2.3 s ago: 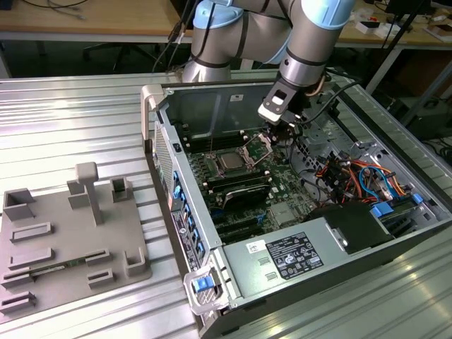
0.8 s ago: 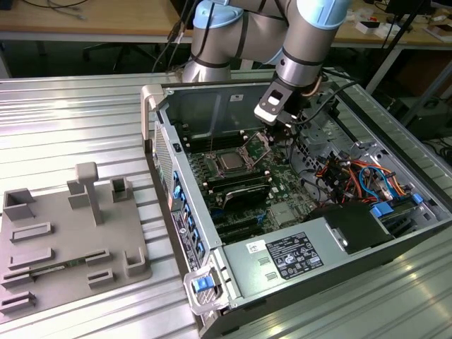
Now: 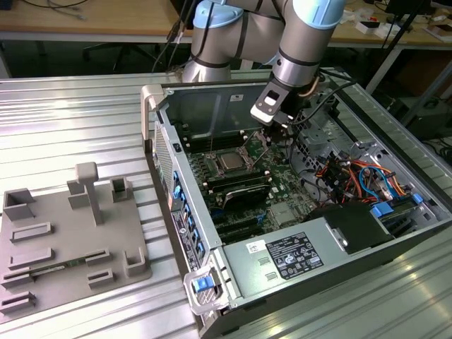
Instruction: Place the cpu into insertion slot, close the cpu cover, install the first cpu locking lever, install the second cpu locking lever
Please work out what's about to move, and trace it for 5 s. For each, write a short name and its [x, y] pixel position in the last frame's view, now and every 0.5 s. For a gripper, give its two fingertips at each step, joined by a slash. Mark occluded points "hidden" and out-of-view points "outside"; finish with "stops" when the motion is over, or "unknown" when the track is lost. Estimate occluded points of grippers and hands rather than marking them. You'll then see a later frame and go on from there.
metal cpu cover: [254, 148] [253, 147] [252, 147] [252, 147] [250, 146] [248, 146] [233, 156] [232, 159] stops
gripper: [267, 141]/[267, 141] [266, 141]/[266, 141] [264, 142]/[264, 141] [261, 142]/[261, 142] [259, 142]/[259, 142] [257, 143]/[256, 143] [254, 143]/[254, 143] [252, 144]/[252, 144] [249, 144]/[249, 144] [246, 145]/[245, 145] [242, 146]/[242, 146]

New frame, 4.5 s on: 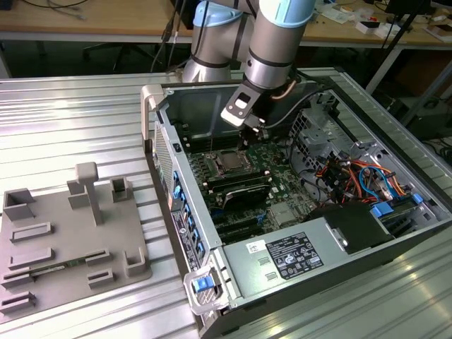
gripper: [246, 145]/[245, 145] [242, 146]/[242, 146] [236, 148]/[236, 147] [231, 149]/[231, 149] [227, 152]/[227, 151] [225, 155]/[225, 155] stops

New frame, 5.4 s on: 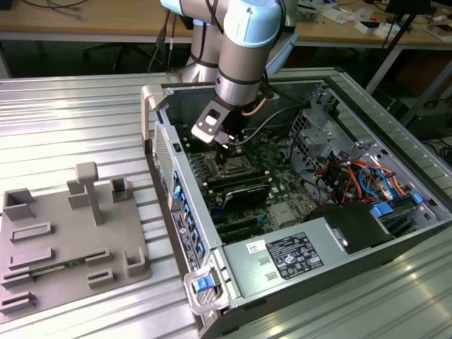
gripper: [223, 158]/[223, 158] [224, 158]/[223, 158] [224, 157]/[224, 157] [228, 157]/[228, 156] [236, 155]/[236, 155] [236, 155]/[236, 155] [236, 155]/[236, 155] [236, 155]/[236, 155] [237, 153]/[237, 153] [238, 149]/[238, 149] [238, 149]/[238, 149]

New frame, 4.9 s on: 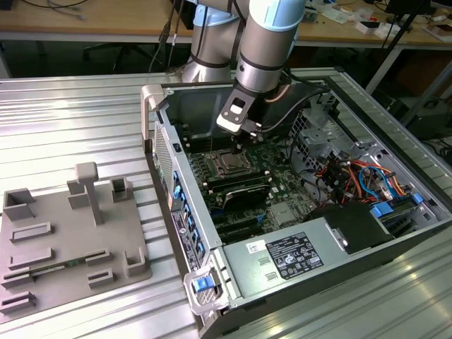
gripper: [238, 149]/[238, 149] [238, 149]/[238, 149] [235, 149]/[234, 149] [230, 150]/[230, 150] [227, 151]/[227, 151] [227, 151]/[227, 151] [227, 151]/[227, 151] [227, 151]/[227, 151] [227, 151]/[227, 151] [227, 149]/[227, 149] [228, 147]/[228, 147]

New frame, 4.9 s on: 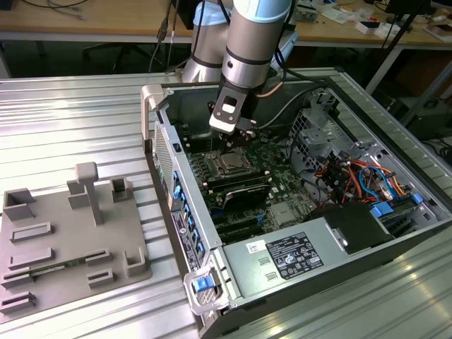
gripper: [228, 147]/[228, 147] [228, 147]/[227, 147] [227, 148]/[227, 147] [222, 149]/[222, 148] [218, 149]/[217, 149] [214, 150]/[214, 150] [214, 149]/[213, 149] [213, 148]/[213, 148] stops

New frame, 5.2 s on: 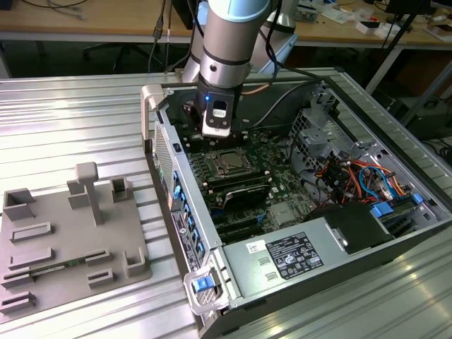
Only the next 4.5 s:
gripper: [210, 146]/[209, 146] [209, 146]/[209, 146] [209, 146]/[209, 146] [209, 144]/[209, 144] [208, 144]/[208, 144] [208, 144]/[208, 144] [207, 142]/[207, 142] [206, 137]/[206, 137] [206, 137]/[206, 137] [205, 133]/[204, 133]

